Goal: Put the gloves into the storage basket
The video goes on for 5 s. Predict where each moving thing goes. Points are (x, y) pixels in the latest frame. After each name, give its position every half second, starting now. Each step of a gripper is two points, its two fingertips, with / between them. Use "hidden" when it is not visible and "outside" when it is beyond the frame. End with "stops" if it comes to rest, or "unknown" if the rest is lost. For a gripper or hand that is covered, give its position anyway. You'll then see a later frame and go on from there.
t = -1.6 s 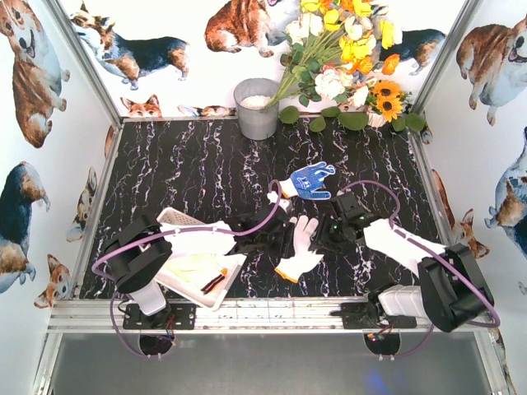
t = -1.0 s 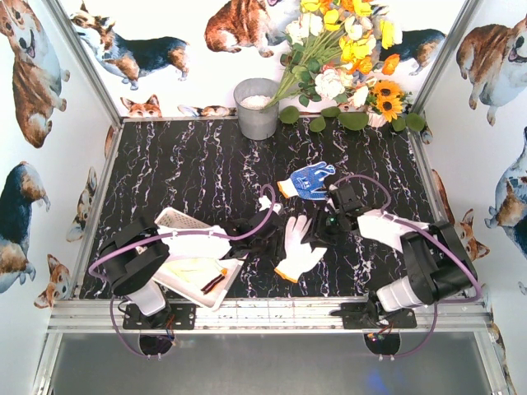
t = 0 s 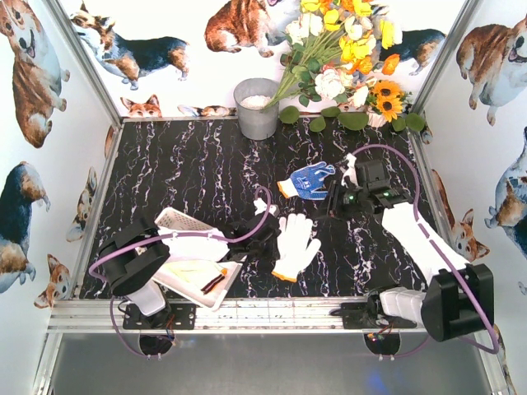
robot's left gripper: (281, 257)/(281, 257) (277, 252)/(286, 253) (287, 257)/(291, 258) (291, 266)/(294, 267) (288, 251)/(304, 257) (221, 185)/(247, 188) (174, 187)/(203, 188) (173, 190)/(201, 192) stops
robot's right gripper: (313, 217)/(316, 219) (308, 251)/(313, 253) (306, 250)/(308, 250) (307, 250)/(309, 250) (308, 235)/(314, 237) (313, 209)/(323, 215) (300, 197)/(308, 205) (303, 190)/(308, 197) (307, 190)/(309, 193) (306, 186)/(311, 192) (307, 184)/(311, 188)

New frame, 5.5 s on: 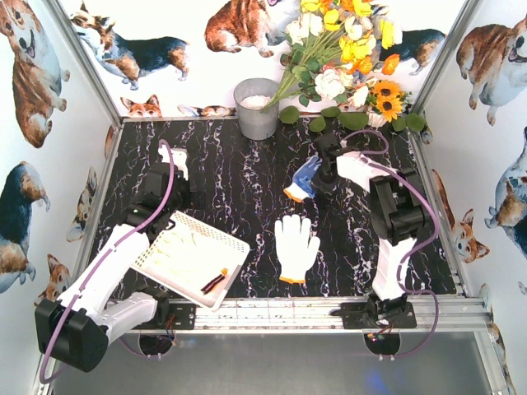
blue dotted glove: (306, 177) (313, 197) (319, 210) (320, 211) (320, 211) (320, 211) (321, 211) (320, 208) (304, 210) (294, 215) (295, 226)
robot's left gripper: (177, 191)/(205, 194) (211, 190)/(233, 194) (272, 201)/(288, 205) (302, 213)/(311, 214) (309, 211)/(316, 211) (308, 213)/(314, 213) (312, 215)/(316, 215) (315, 210)/(315, 210) (295, 208)/(295, 208) (286, 217)/(286, 217) (288, 231)/(288, 231)
robot's right gripper: (316, 194)/(316, 194) (319, 208)/(319, 208) (331, 219)/(340, 223) (324, 240)/(332, 247) (319, 229)/(325, 235) (319, 232)/(324, 237) (318, 231)/(321, 234) (320, 230)/(320, 230) (306, 225)/(306, 225) (303, 232)/(303, 232) (307, 243)/(307, 243)

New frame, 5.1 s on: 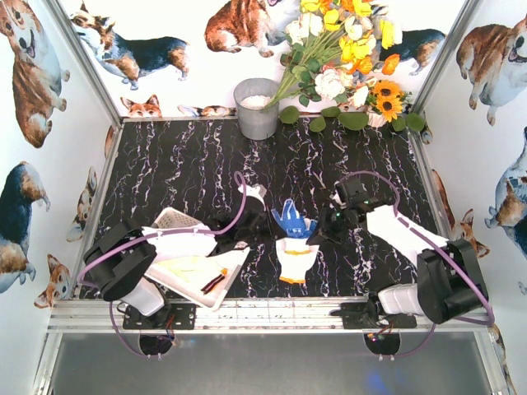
blue dotted glove: (295, 228) (296, 237) (296, 241) stops
robot's left gripper: (287, 235)/(287, 235) (287, 247)/(287, 247) (284, 252)/(286, 252) (274, 244)/(290, 243) (266, 234)/(285, 233) (276, 238)/(287, 237) (284, 248)/(293, 247) (284, 250)/(294, 249) (282, 254)/(294, 253) (283, 255)/(285, 255) (281, 255)/(281, 255)
robot's right gripper: (307, 245)/(307, 245) (307, 260)/(307, 260) (308, 265)/(308, 265) (310, 256)/(316, 259) (317, 250)/(327, 256) (314, 252)/(320, 257) (311, 257)/(314, 259) (308, 255)/(311, 258) (306, 255)/(312, 260) (308, 258)/(308, 258) (307, 261)/(307, 261)

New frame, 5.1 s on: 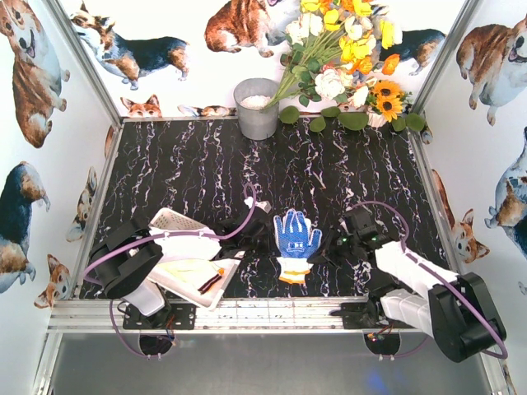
robot's left gripper: (282, 255)/(282, 255) (281, 253)/(288, 252) (282, 255)/(289, 254) (286, 253)/(287, 253) (283, 253)/(283, 253) (283, 258)/(283, 258) (274, 258)/(283, 257) (285, 242)/(290, 242) (294, 249)/(296, 249) (289, 259)/(291, 259) (289, 259)/(290, 259)
robot's right gripper: (308, 262)/(308, 262) (307, 260)/(311, 263) (305, 260)/(310, 264) (303, 260)/(303, 260) (303, 260)/(303, 260) (304, 266)/(304, 266) (307, 266)/(313, 270) (303, 240)/(308, 243) (290, 225)/(294, 227) (289, 224)/(290, 225) (286, 224)/(286, 225)

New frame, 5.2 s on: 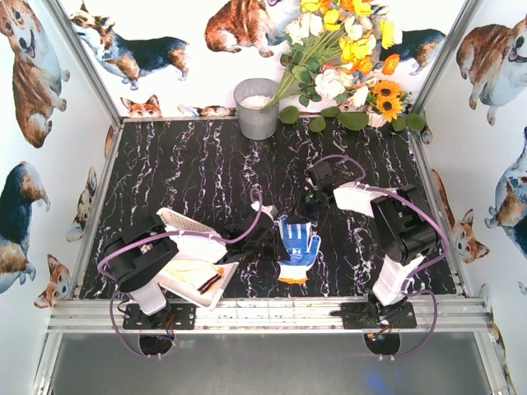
robot's left gripper: (288, 259)/(290, 259) (282, 255)/(291, 255) (291, 236)/(295, 236) (291, 234)/(294, 233) (291, 236)/(294, 236) (288, 232)/(302, 233) (271, 235)/(293, 234) (268, 256)/(290, 254) (271, 269)/(288, 266) (276, 273)/(287, 271) (282, 274)/(285, 273)
robot's right gripper: (286, 223)/(286, 223) (289, 213)/(295, 215) (294, 215)/(298, 217) (294, 220)/(297, 221) (295, 222)/(295, 222) (295, 213)/(303, 217) (310, 230)/(321, 236) (307, 262)/(319, 268) (308, 279)/(319, 284) (302, 274)/(312, 280) (295, 270)/(305, 277)

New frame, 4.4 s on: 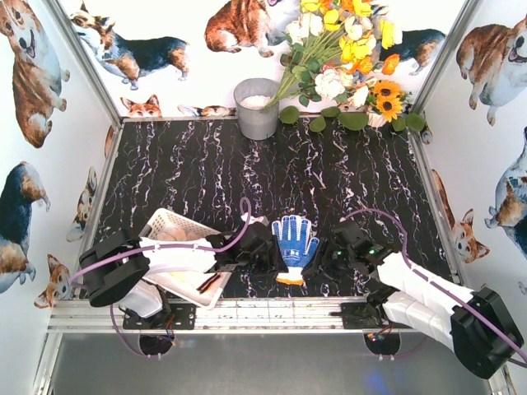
robot's left gripper: (276, 273)/(287, 271) (281, 273)/(285, 273) (283, 274)/(285, 274) (283, 274)/(285, 274) (284, 256)/(292, 257) (286, 257)/(301, 280) (291, 263)/(299, 286) (292, 265)/(294, 268) (296, 268)/(296, 268) stops
robot's right gripper: (302, 275)/(312, 281) (295, 269)/(305, 276) (294, 269)/(303, 276) (292, 272)/(298, 277) (297, 269)/(297, 269) (296, 263)/(296, 264) (293, 261)/(293, 262) (293, 261)/(293, 261) (292, 249)/(301, 263) (299, 247)/(309, 268) (292, 247)/(300, 264)

